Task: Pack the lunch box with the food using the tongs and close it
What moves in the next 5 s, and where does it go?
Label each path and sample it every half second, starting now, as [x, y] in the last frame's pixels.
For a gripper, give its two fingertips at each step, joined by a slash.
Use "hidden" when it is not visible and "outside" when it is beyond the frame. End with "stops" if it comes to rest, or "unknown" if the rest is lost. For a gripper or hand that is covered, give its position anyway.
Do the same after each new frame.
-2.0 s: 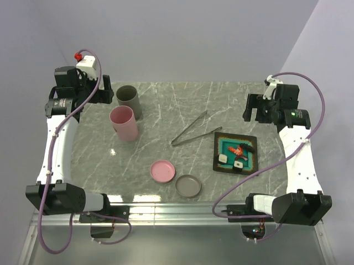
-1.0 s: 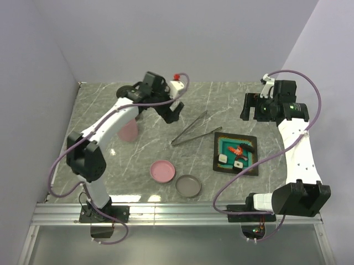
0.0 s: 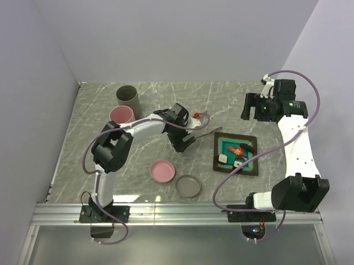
metal tongs: [195, 131] [195, 131] [197, 131] [197, 131] [194, 132] [192, 133] [191, 133] [191, 130] [193, 125] [195, 121] [196, 120]
robot's left gripper: [176, 137]/[183, 151] [181, 134]/[188, 147] [188, 131]/[195, 144] [190, 128]/[198, 141] [187, 129]/[194, 139] [184, 129]/[192, 141] [185, 130]/[191, 141] [177, 127]/[183, 135] [184, 119]/[190, 127] [189, 119]/[194, 126] [192, 121]/[196, 127]
robot's right gripper: [242, 117]/[261, 118] [244, 116]/[263, 118] [245, 116]/[263, 118] [242, 116]/[260, 116] [242, 116]/[259, 116] [242, 116]/[259, 116] [242, 116]/[260, 116] [242, 115]/[260, 116] [241, 114]/[259, 114] [226, 126]/[241, 112] [212, 137]/[218, 119]

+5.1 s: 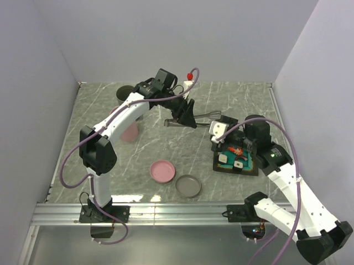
metal tongs: [196, 120] [197, 122] [197, 124] [197, 126] [196, 127] [197, 128] [197, 127] [190, 133] [191, 141] [197, 147] [199, 150]
robot's left gripper: [193, 121]/[197, 127] [194, 122]/[197, 128] [196, 125]/[198, 131] [196, 127]/[198, 134] [196, 129]/[198, 136] [196, 130]/[197, 136] [196, 129]/[199, 135] [186, 132]/[189, 140] [184, 136]/[185, 148] [195, 142]/[193, 154] [198, 145]/[196, 155]
robot's right gripper: [210, 138]/[216, 120] [208, 134]/[211, 119] [208, 130]/[208, 125] [207, 131]/[208, 126] [207, 132]/[208, 126] [207, 133]/[208, 128] [210, 137]/[214, 118] [221, 132]/[238, 116] [230, 120]/[246, 119] [237, 106]/[249, 109] [237, 105]/[248, 108]

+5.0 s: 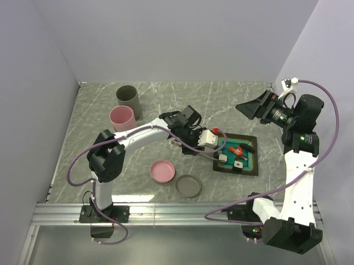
metal tongs: [199, 150] [200, 151] [194, 137] [165, 113] [120, 106] [105, 120] [105, 127] [105, 124] [122, 113] [175, 128] [199, 151]
white-topped sushi roll: [222, 159] [222, 159] [217, 141] [188, 108] [140, 90] [122, 104] [121, 112] hidden hidden hidden hidden
robot's left gripper: [198, 145]/[196, 155] [199, 148]/[197, 155] [197, 139]/[196, 146] [166, 108]/[169, 113] [114, 105]/[120, 109] [99, 125]/[106, 128] [100, 129]/[107, 132] [99, 126]/[110, 131] [112, 110]/[122, 118] [171, 125]/[174, 136] [195, 148]/[195, 159]
robot's right gripper: [237, 105]/[248, 109] [239, 104]/[250, 107] [242, 99]/[254, 101] [244, 96]/[256, 98] [243, 97]/[255, 98] [242, 101]/[253, 102] [241, 103]/[252, 104] stops

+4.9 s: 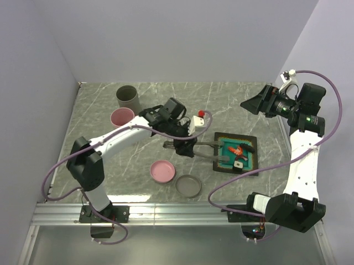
metal tongs: [198, 149] [205, 160] [210, 160] [214, 160] [215, 161] [215, 161] [210, 155] [198, 143] [160, 122] [112, 116] [103, 125]
sushi roll with green centre: [238, 166] [238, 166] [238, 166] [238, 166] [239, 167] [239, 167] [233, 159] [222, 146] [185, 116] [134, 101] [126, 110]
robot's left gripper: [193, 145]/[193, 156] [201, 156]/[202, 166] [206, 157]/[207, 166] [208, 157]/[209, 166] [211, 159]/[212, 167] [212, 160]/[212, 166] [206, 153]/[207, 159] [197, 143]/[198, 148] [160, 120]/[163, 125] [108, 118]/[113, 121] [97, 129]/[102, 132]

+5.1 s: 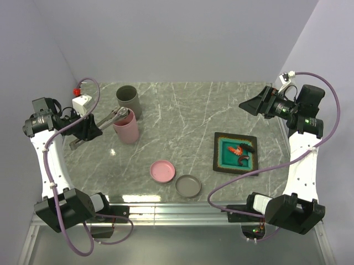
metal tongs: [101, 128] [100, 125] [100, 122] [142, 119] [190, 130] [215, 141] [223, 147] [226, 150] [227, 154] [226, 152] [209, 130]
dark red octopus tentacle: [243, 160] [243, 160] [243, 160] [243, 160] [243, 160] [243, 160] [243, 160] [243, 160] [243, 159] [244, 158] [230, 135]
robot's left gripper: [97, 129]/[102, 132] [96, 129]/[102, 133] [94, 125]/[103, 130] [135, 116]/[140, 124] [186, 130]/[188, 139] [210, 139]/[212, 147] [217, 146]/[219, 154] [221, 150]/[223, 157] [223, 153]/[224, 159] [222, 153]/[223, 158] [218, 138]/[219, 142]
robot's right gripper: [240, 104]/[251, 106] [240, 105]/[251, 106] [240, 105]/[251, 106] [241, 104]/[252, 106] [244, 99]/[257, 101] [250, 93]/[263, 97] stops

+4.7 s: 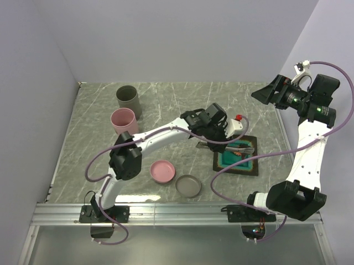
metal tongs: [226, 147] [195, 113] [143, 89] [116, 92] [110, 98] [110, 97] [143, 98] [187, 115] [215, 129] [223, 137] [227, 142]
dark red octopus tentacle: [245, 155] [216, 116] [163, 84] [135, 86] [129, 91] hidden hidden hidden hidden hidden hidden
robot's left gripper: [222, 148]/[223, 152] [196, 115]/[198, 118] [139, 88]/[142, 90] [112, 96]/[115, 97] [110, 101]/[113, 102] [105, 99]/[113, 101] [129, 94]/[137, 102] [182, 112]/[186, 123] [211, 126]/[213, 137] [220, 135]/[221, 146] [222, 138]/[223, 149]

